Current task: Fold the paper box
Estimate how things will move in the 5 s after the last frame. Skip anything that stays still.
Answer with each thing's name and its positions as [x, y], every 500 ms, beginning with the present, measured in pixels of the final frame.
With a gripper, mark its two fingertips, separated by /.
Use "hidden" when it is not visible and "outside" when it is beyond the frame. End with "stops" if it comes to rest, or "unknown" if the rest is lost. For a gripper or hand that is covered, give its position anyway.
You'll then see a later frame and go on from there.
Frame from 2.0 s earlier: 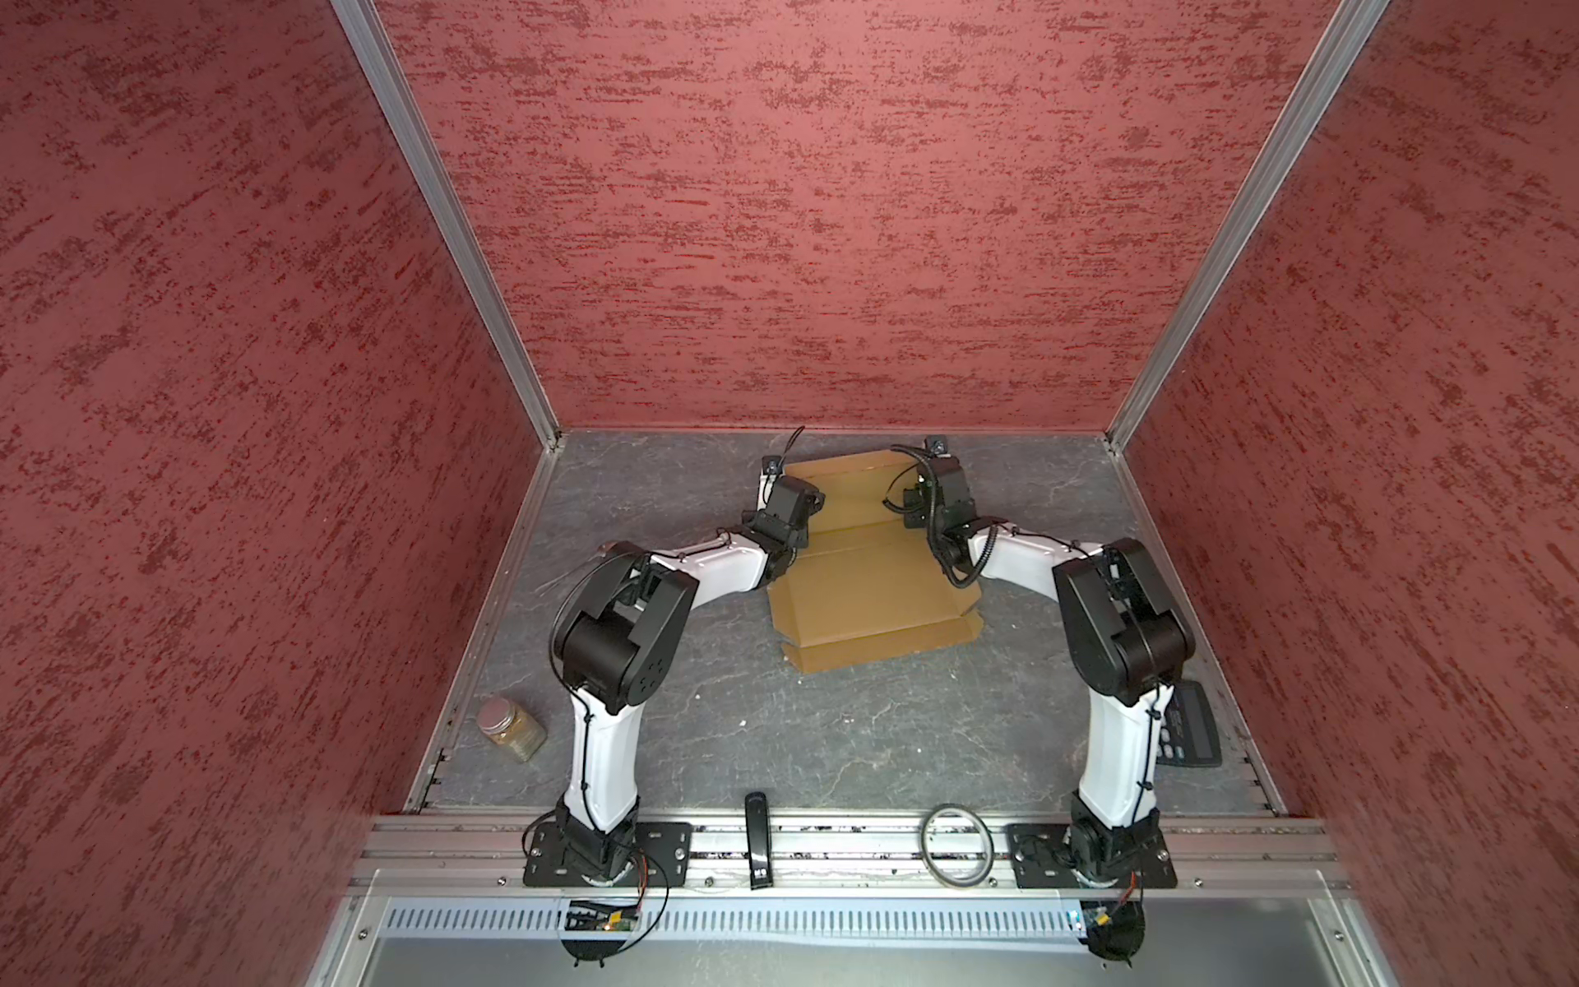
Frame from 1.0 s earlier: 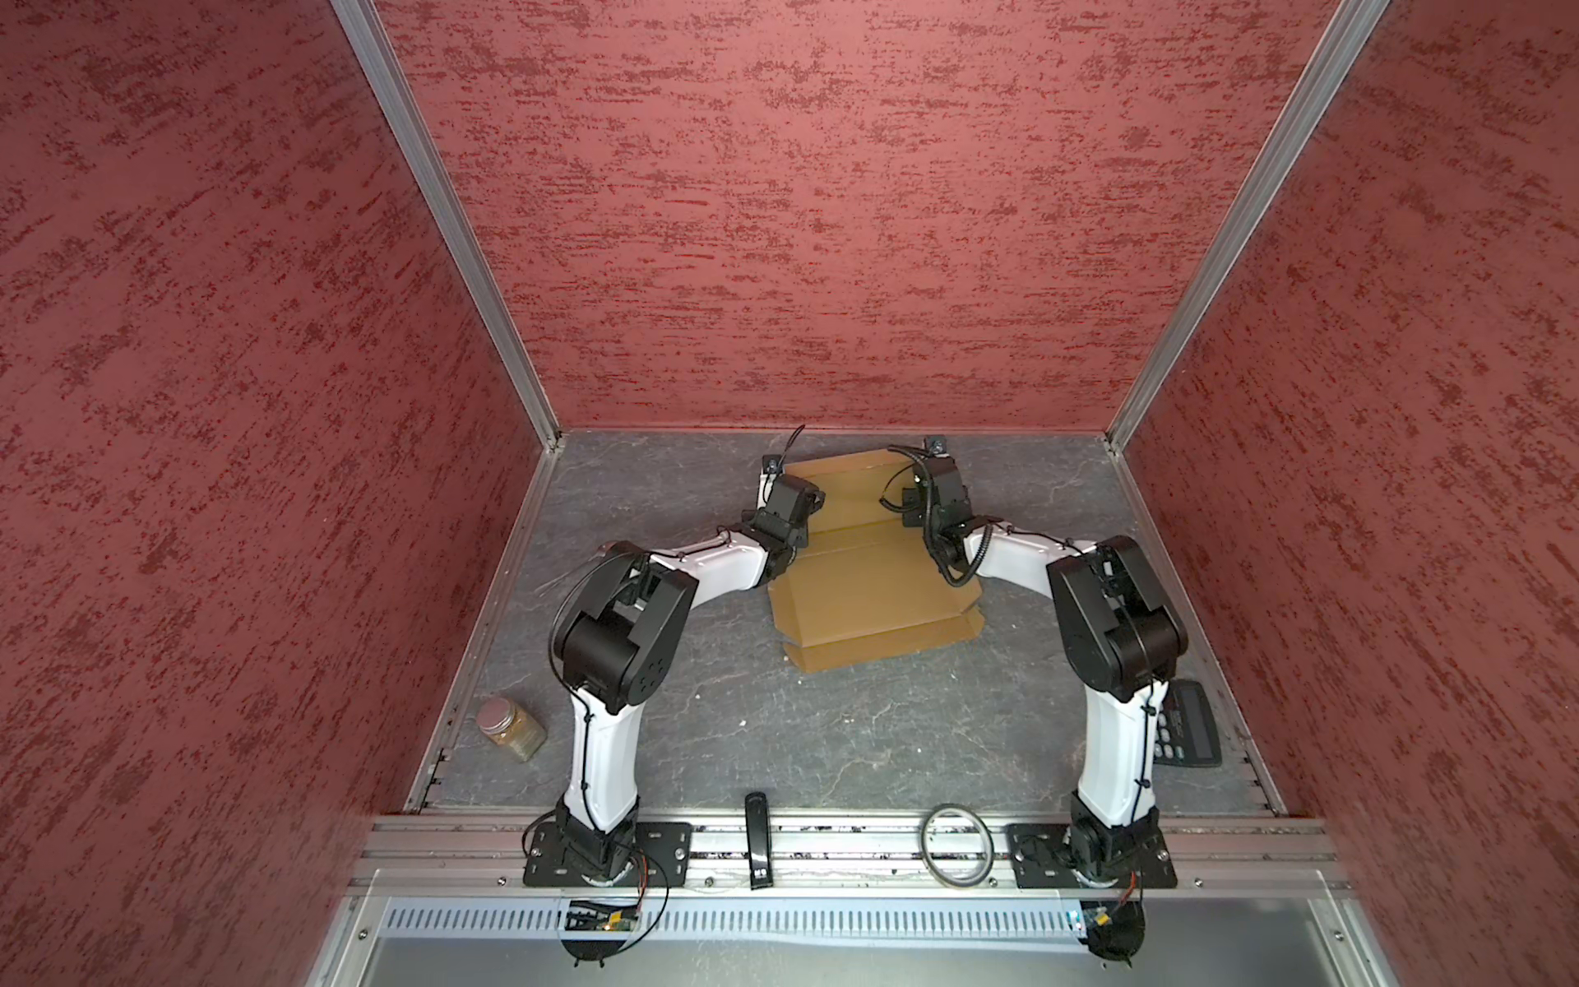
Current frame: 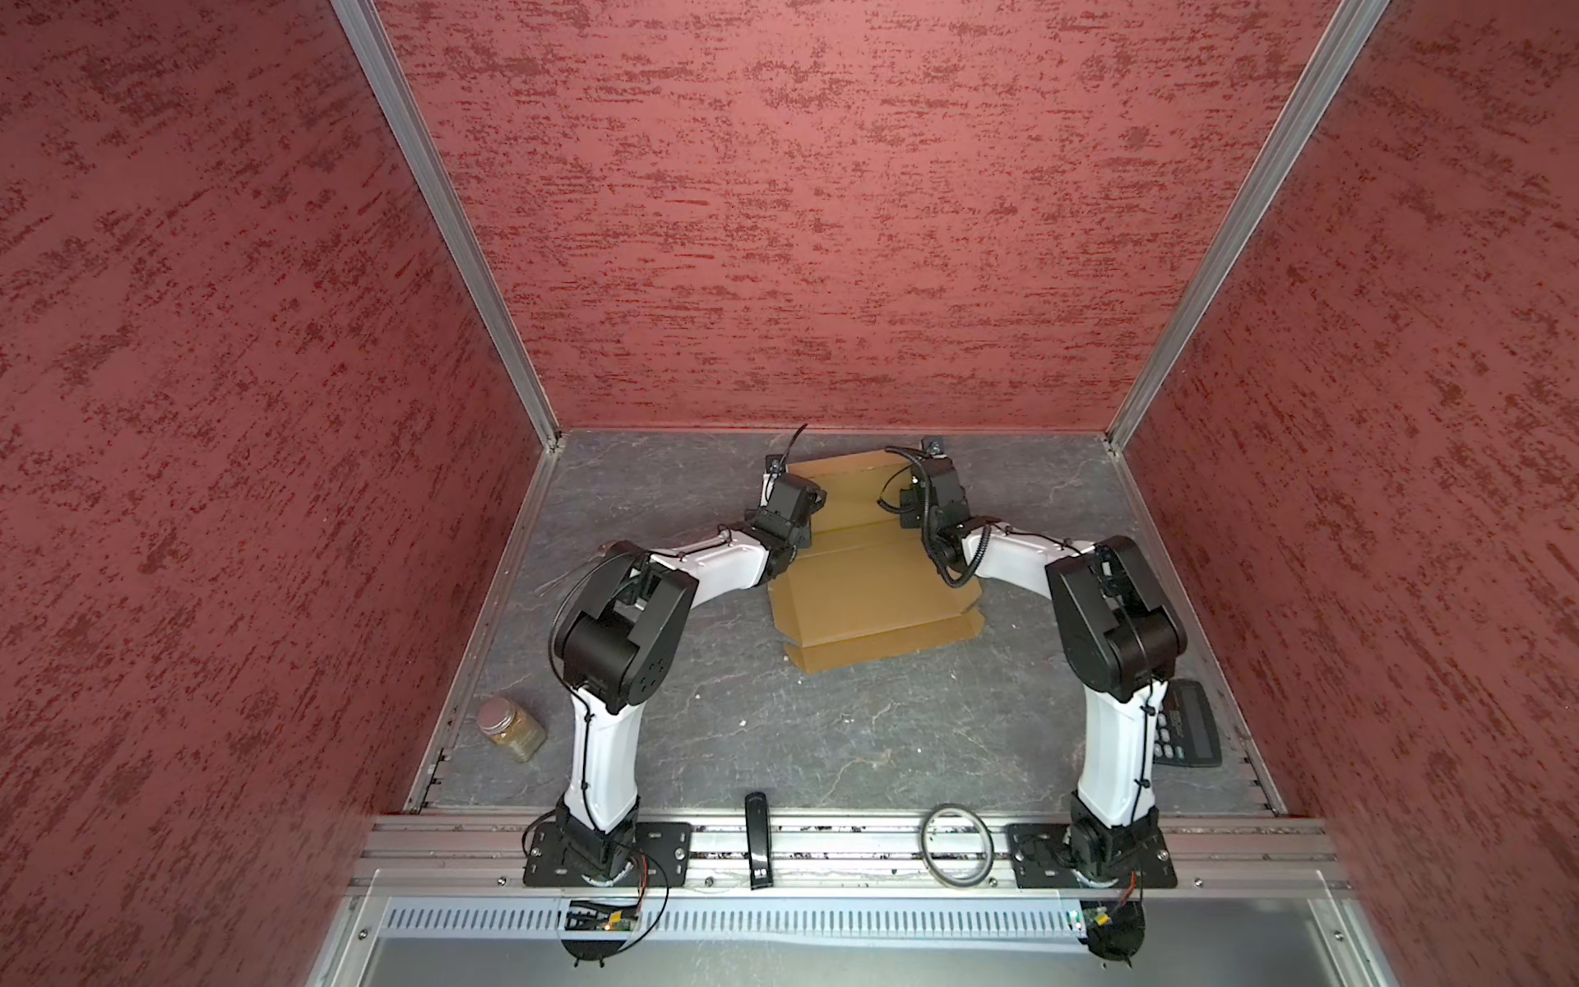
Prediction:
brown cardboard box: [871, 560] [869, 560] [864, 560] [857, 560] [851, 560] [846, 560] [844, 559] [839, 556] [836, 557] [839, 562] [846, 569]
robot's left gripper: [776, 515]/[787, 515] [774, 516]/[792, 516] [769, 518]/[793, 517] [761, 519]/[789, 517] [756, 519]/[788, 517] [749, 522]/[786, 519] [741, 525]/[781, 521] [747, 531]/[789, 528] [739, 515]/[782, 509] [699, 513]/[742, 503] [673, 521]/[714, 507]

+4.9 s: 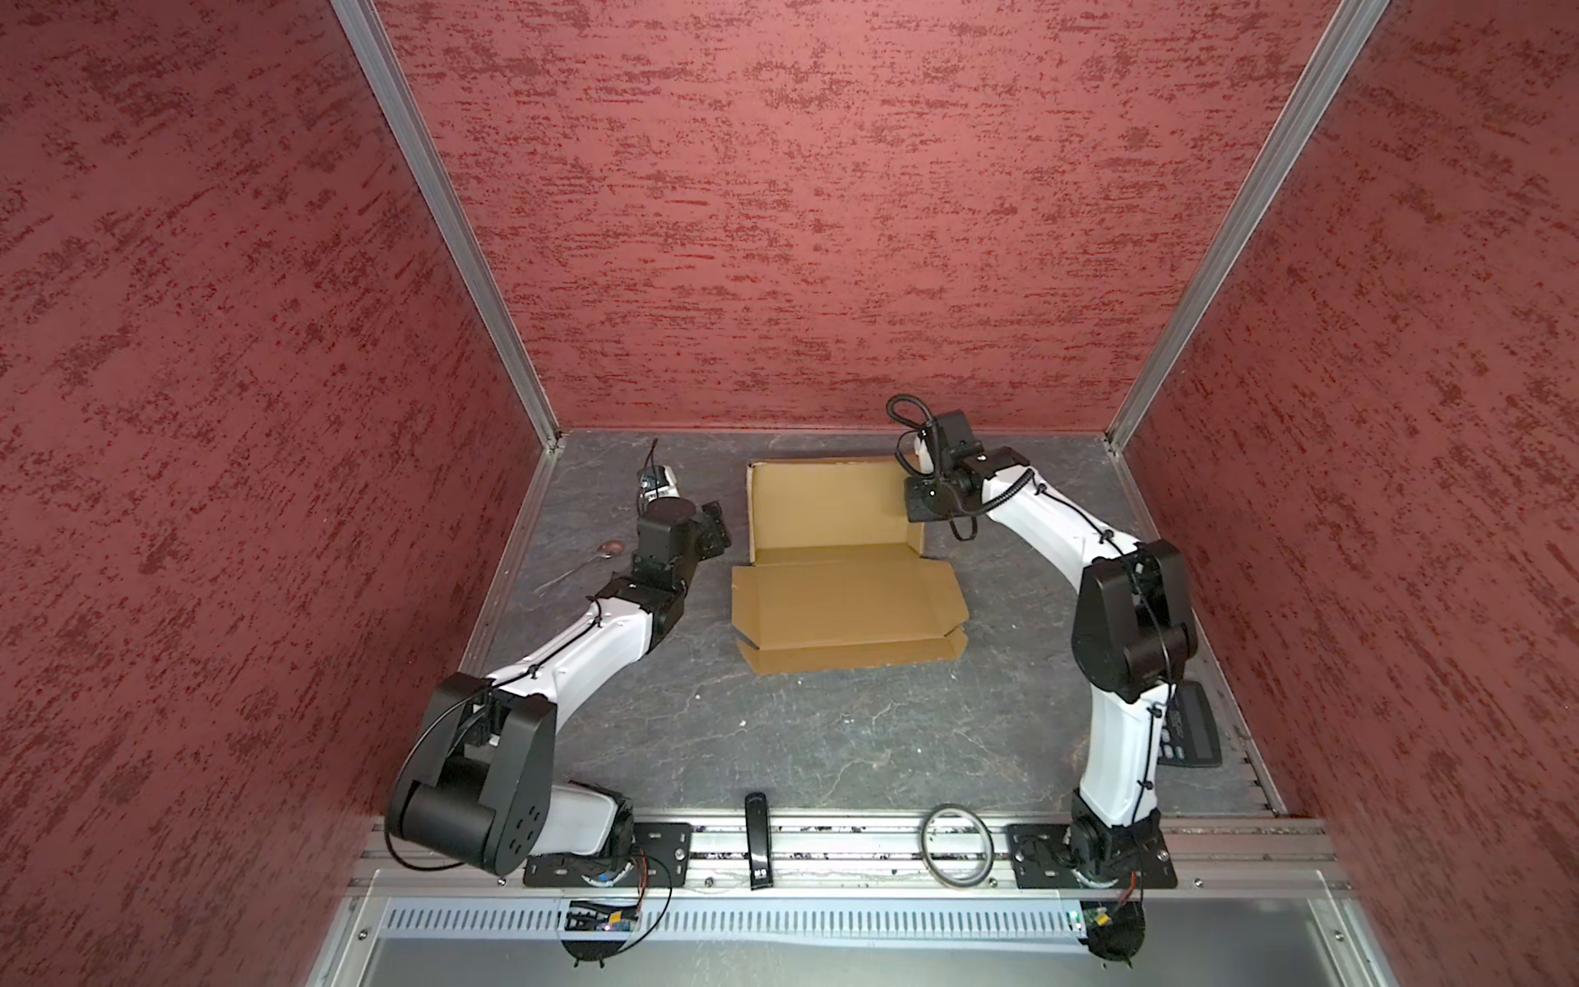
robot's left gripper: [676, 519]/[717, 506] [666, 533]/[706, 518] [662, 540]/[702, 525] [660, 539]/[700, 524] [662, 539]/[702, 525] [662, 542]/[702, 527] [659, 542]/[700, 527] [652, 531]/[692, 517] [673, 543]/[711, 534] [724, 599]/[746, 597] [760, 610]/[777, 610]
robot's right gripper: [922, 506]/[923, 506] [927, 541]/[929, 541] [930, 556]/[931, 556] [927, 568]/[932, 568] [921, 567]/[935, 566] [914, 560]/[935, 559] [916, 546]/[941, 547] [931, 521]/[957, 523] [955, 490]/[974, 493] [945, 518]/[948, 518] [937, 541]/[938, 541]

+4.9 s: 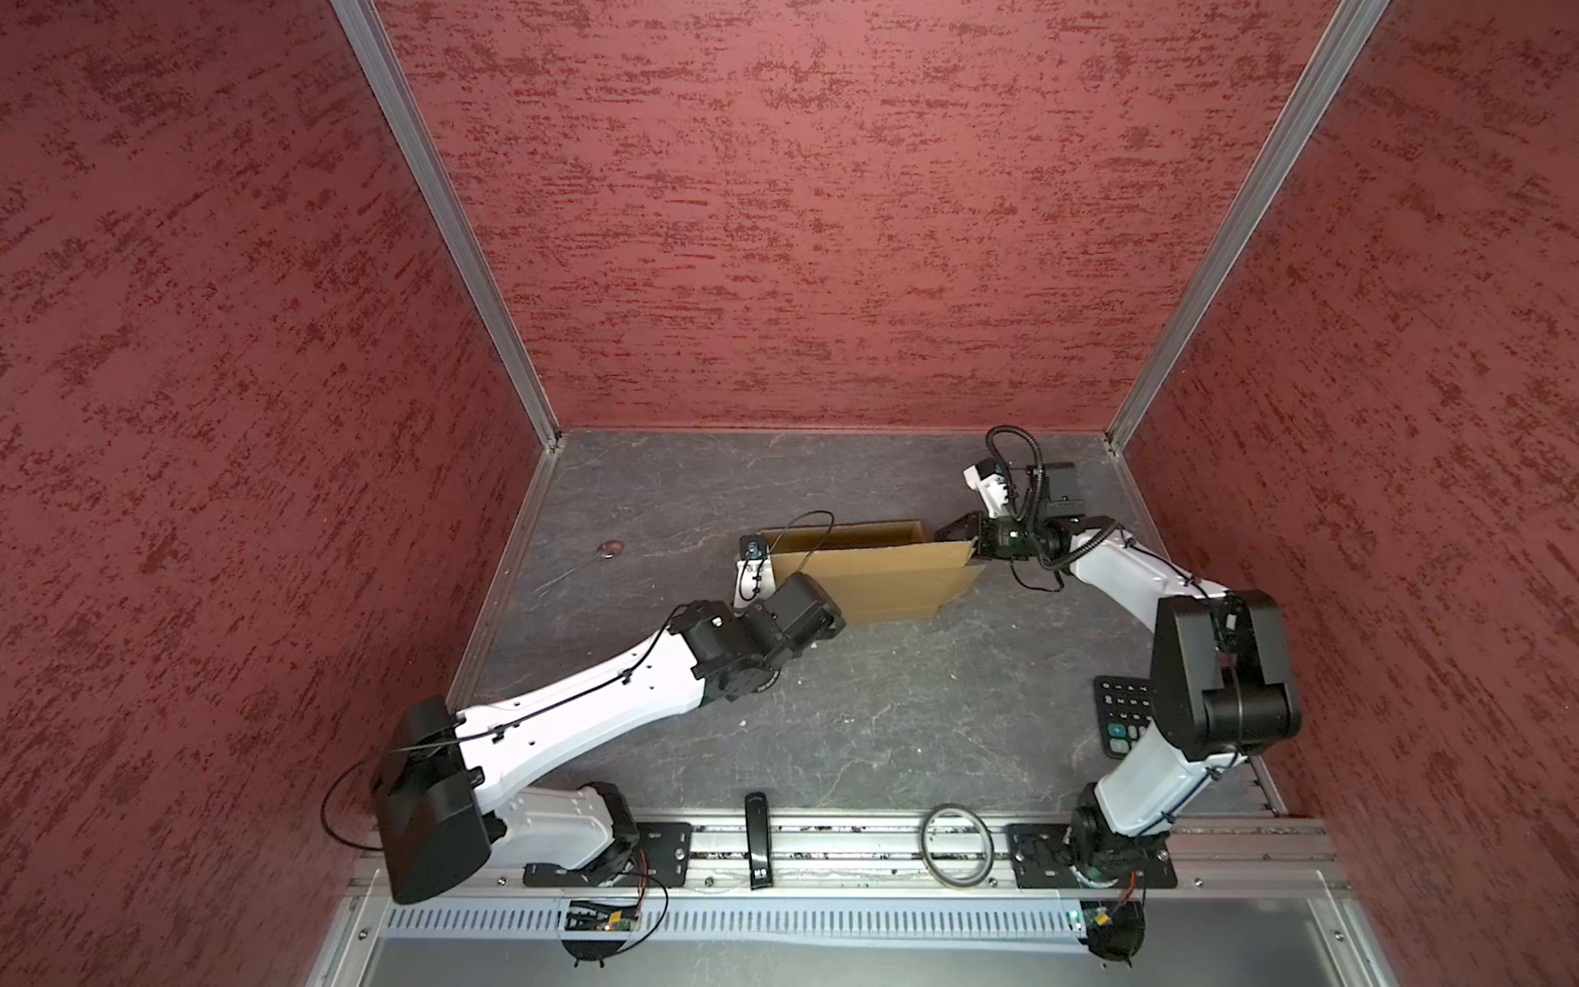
brown cardboard box: [854, 572] [863, 569] [873, 565] [876, 558] [879, 552] [884, 554] [884, 563] [877, 572] stops
robot's left gripper: [753, 612]/[770, 611] [765, 585]/[780, 583] [762, 559]/[776, 557] [777, 528]/[790, 526] [792, 506]/[805, 503] [795, 490]/[807, 488] [815, 479]/[827, 476] [837, 466]/[849, 464] [790, 483]/[811, 478] [734, 524]/[775, 521] [774, 544]/[828, 560]
robot's right gripper: [937, 535]/[939, 535] [935, 548]/[936, 548] [934, 553]/[934, 553] [917, 559]/[918, 559] [885, 559]/[886, 559] [869, 567]/[869, 567] [847, 579]/[847, 579] [830, 577]/[831, 577] [839, 565]/[840, 564] [886, 512]/[894, 511] [916, 496]/[932, 496]

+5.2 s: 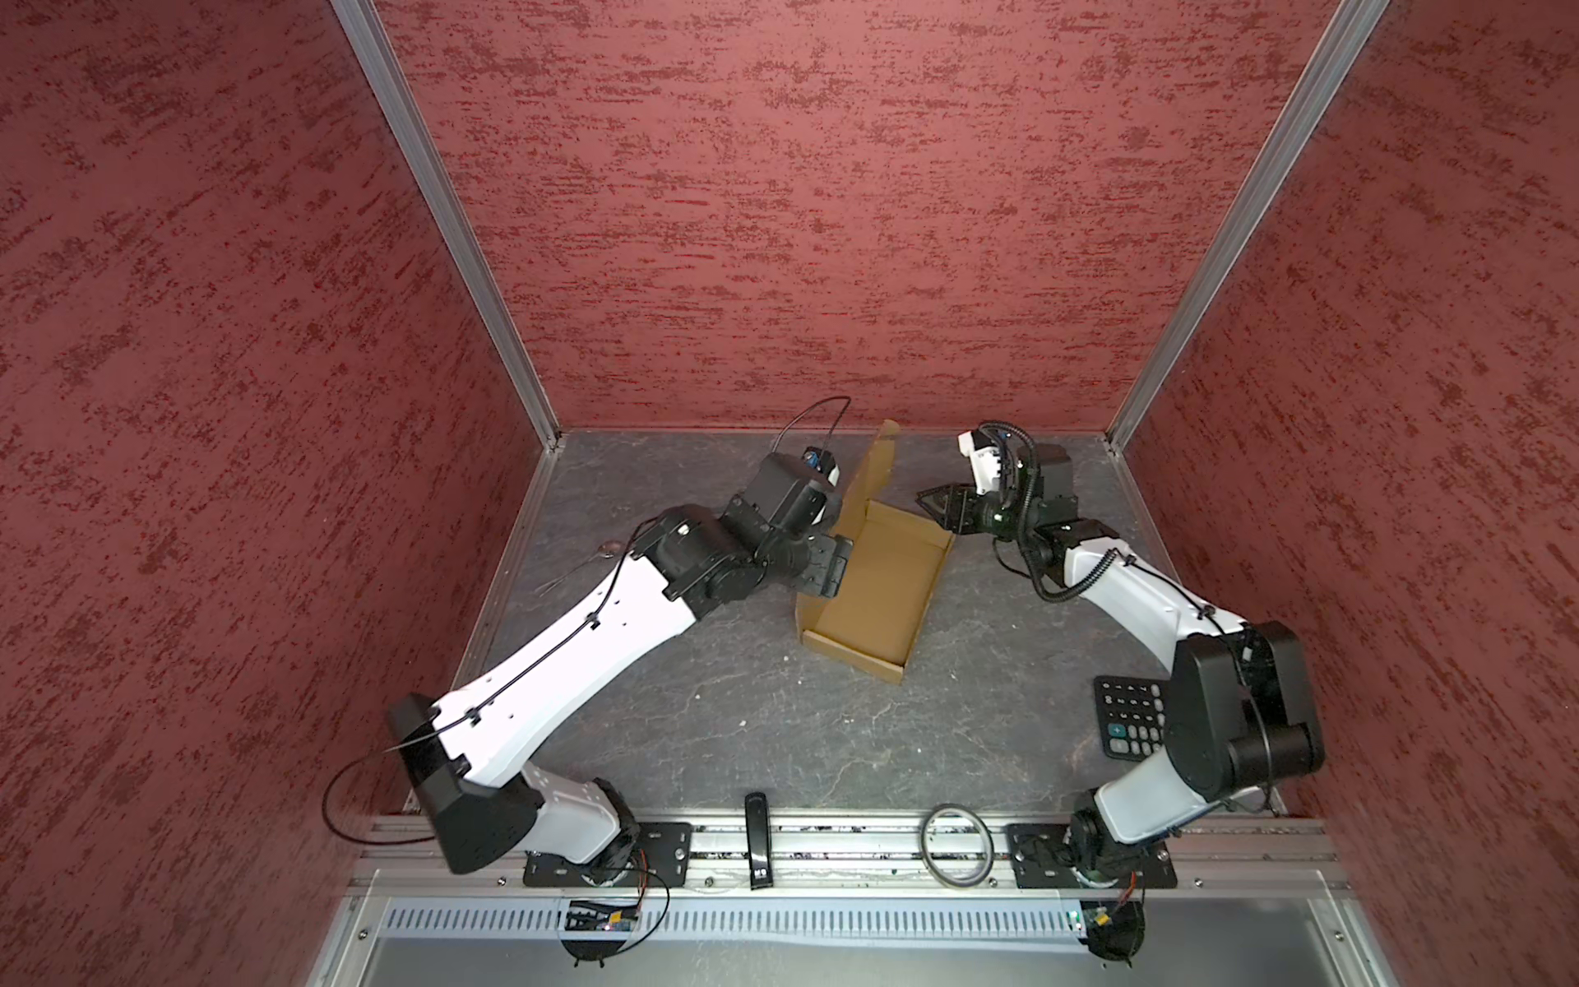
robot's left gripper: [791, 537]/[843, 557] [814, 507]/[855, 525] [831, 509]/[854, 522] [830, 507]/[841, 514] [828, 503]/[835, 508] [829, 496]/[830, 498] [825, 490]/[826, 491] [833, 482]/[833, 483] [852, 497]/[852, 498] [862, 487]/[866, 517] [834, 449]/[862, 489]
robot's right gripper: [919, 496]/[934, 495] [920, 503]/[936, 503] [924, 507]/[938, 507] [924, 508]/[938, 508] [927, 507]/[941, 507] [954, 492]/[969, 493] [974, 502]/[991, 503] [983, 506]/[1001, 508] [986, 505]/[1007, 509] [995, 502]/[1018, 505] [994, 509]/[1022, 511]

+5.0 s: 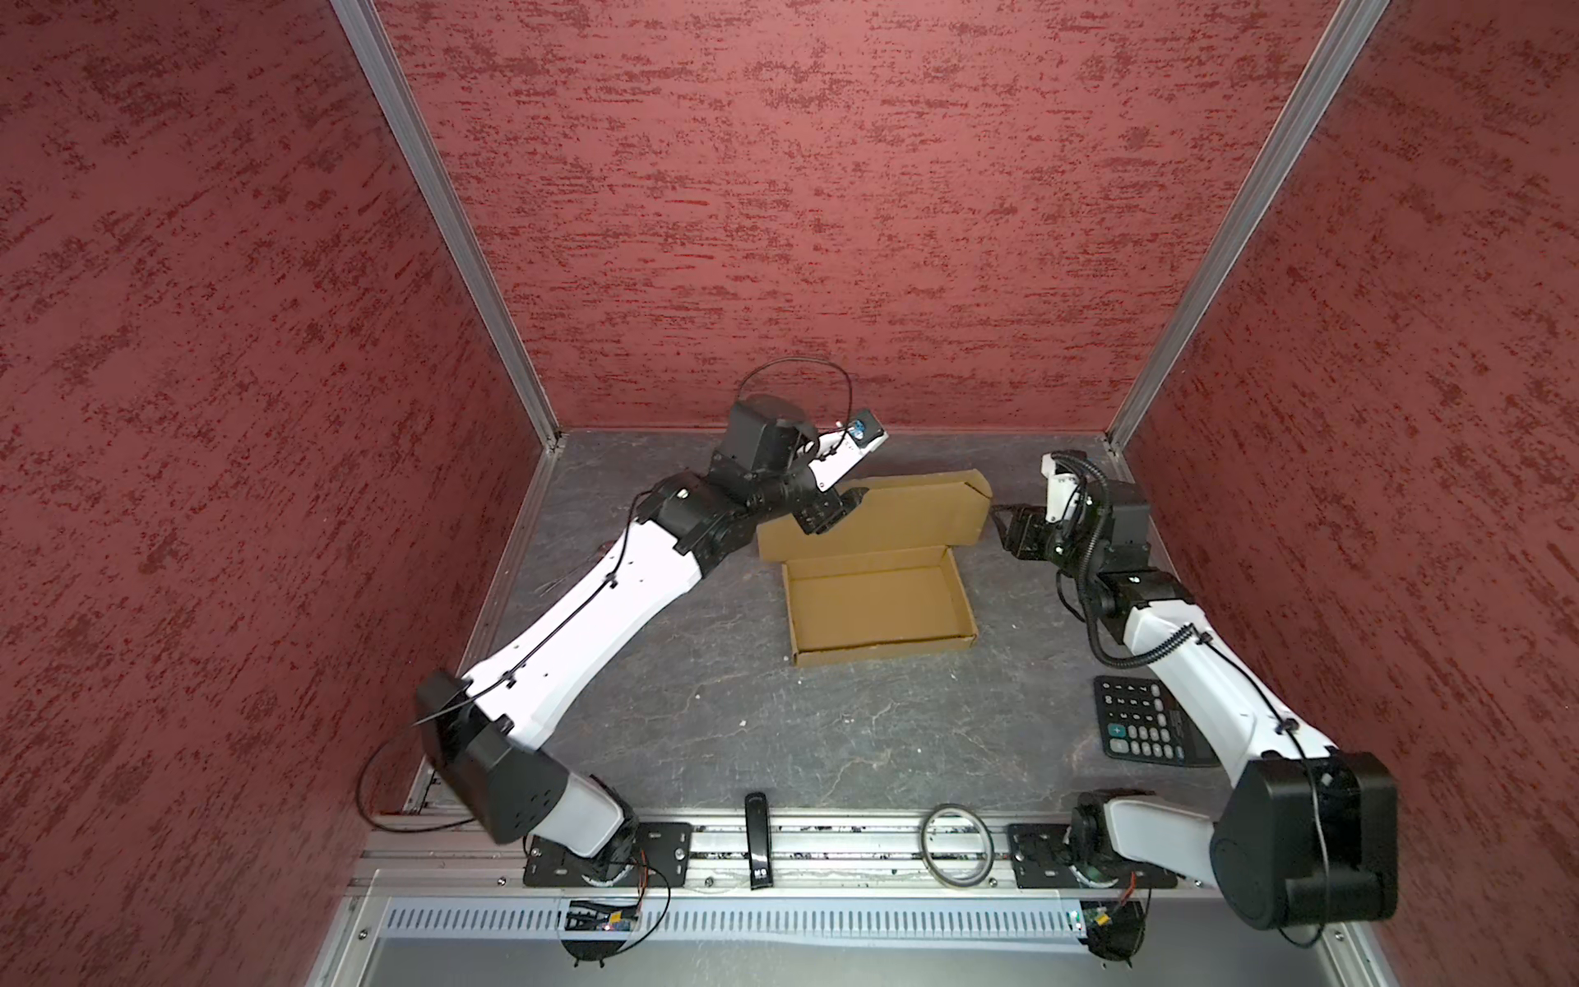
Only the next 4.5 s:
robot's left gripper: [834, 449]/[862, 489] [723, 533]/[763, 549] [748, 525]/[781, 539] [755, 522]/[783, 534] [769, 515]/[788, 523] stops
robot's right gripper: [994, 509]/[1022, 511] [972, 530]/[1005, 527] [959, 519]/[989, 513] [958, 516]/[977, 511] [958, 515]/[970, 512] [962, 515]/[968, 514] [959, 516]/[964, 515] [954, 527]/[959, 526] [951, 544]/[955, 543] [947, 546]/[951, 545]

